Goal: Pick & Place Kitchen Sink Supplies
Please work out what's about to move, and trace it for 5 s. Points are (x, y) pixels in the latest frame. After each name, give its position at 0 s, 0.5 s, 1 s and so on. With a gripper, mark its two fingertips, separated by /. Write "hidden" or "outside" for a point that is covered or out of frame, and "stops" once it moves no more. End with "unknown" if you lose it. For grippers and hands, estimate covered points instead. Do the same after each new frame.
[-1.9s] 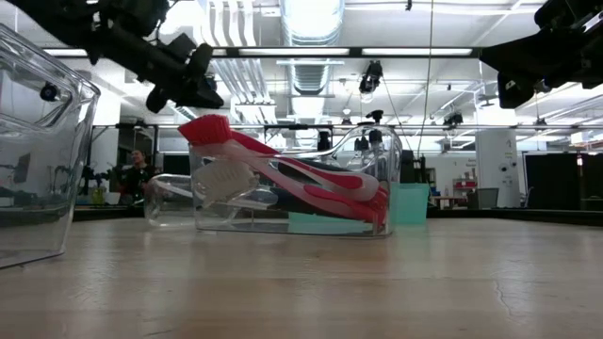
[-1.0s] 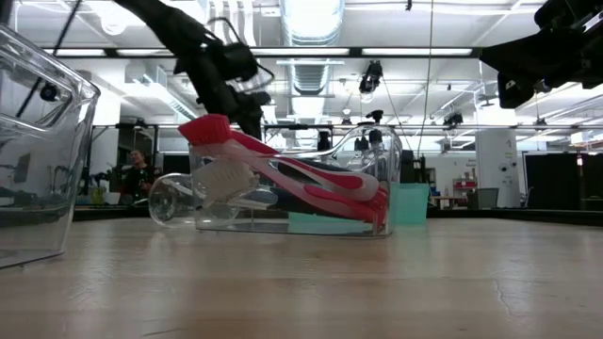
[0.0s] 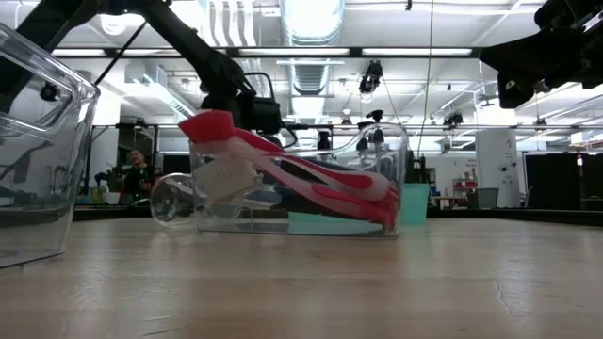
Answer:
clear soap dispenser bottle: (203, 199) (203, 197) (204, 196) (232, 163) (282, 133) (318, 144) (324, 165) (326, 172) stops
robot's left gripper: (236, 215)/(257, 205) (237, 219)/(249, 214) (242, 210)/(250, 206) (251, 162)/(258, 158) (291, 102)/(297, 96) (324, 108)/(331, 106) (328, 129)/(336, 128) (326, 139)/(336, 137) (323, 144)/(337, 142) (314, 139)/(324, 138) (336, 108)/(336, 108)

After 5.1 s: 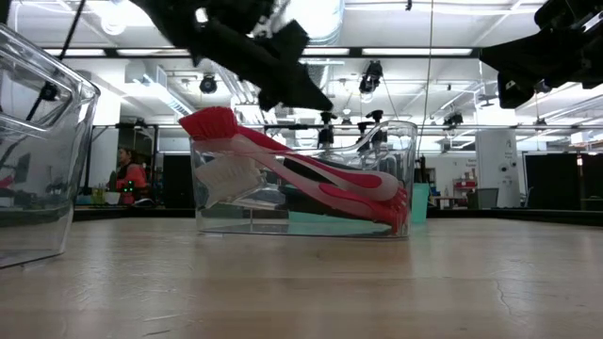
robot's left gripper: (330, 103)/(330, 103) (249, 76)/(249, 76) (197, 90)/(197, 89) (174, 82)/(174, 82) stops
robot's right gripper: (480, 56)/(480, 56) (480, 56)/(480, 56) (480, 55)/(480, 55) (480, 63)/(480, 63) (493, 73)/(493, 73) stops

